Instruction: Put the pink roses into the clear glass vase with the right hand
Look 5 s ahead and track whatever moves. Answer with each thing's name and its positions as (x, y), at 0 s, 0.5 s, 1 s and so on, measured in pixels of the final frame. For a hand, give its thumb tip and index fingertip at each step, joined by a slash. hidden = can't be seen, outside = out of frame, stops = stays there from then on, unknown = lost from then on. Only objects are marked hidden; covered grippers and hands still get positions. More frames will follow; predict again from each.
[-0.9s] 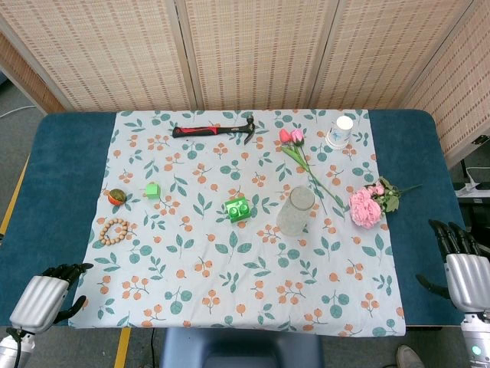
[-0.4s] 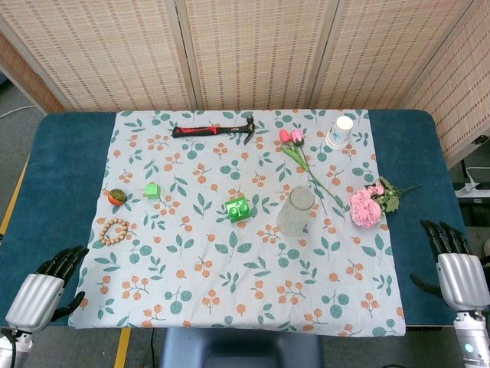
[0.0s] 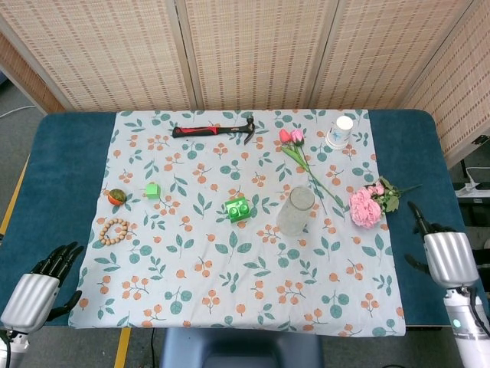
pink rose bouquet: (375, 202) (375, 202) (375, 202) (375, 203) (378, 209) (374, 204) (368, 208) (370, 205) (352, 198) (340, 193) (329, 192)
right robot hand: (406, 256)/(409, 202) (414, 245)/(402, 192) (398, 227)/(385, 182) (385, 214)/(375, 179) (386, 215)/(380, 188) (383, 207)/(376, 181) (381, 208)/(372, 180) (382, 206)/(371, 175) (352, 207)/(343, 170) (340, 204)/(330, 172) (332, 203)/(323, 175)

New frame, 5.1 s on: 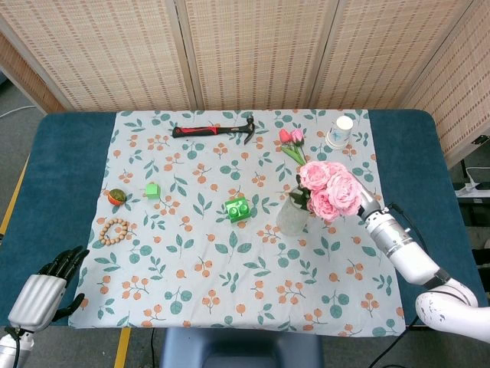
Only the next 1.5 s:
pink rose bouquet: (327, 192) (321, 201) (317, 204) (317, 204)
right robot hand: (331, 204)/(323, 176) (345, 219)/(342, 163) (388, 226)/(403, 167) (421, 248)/(438, 191)

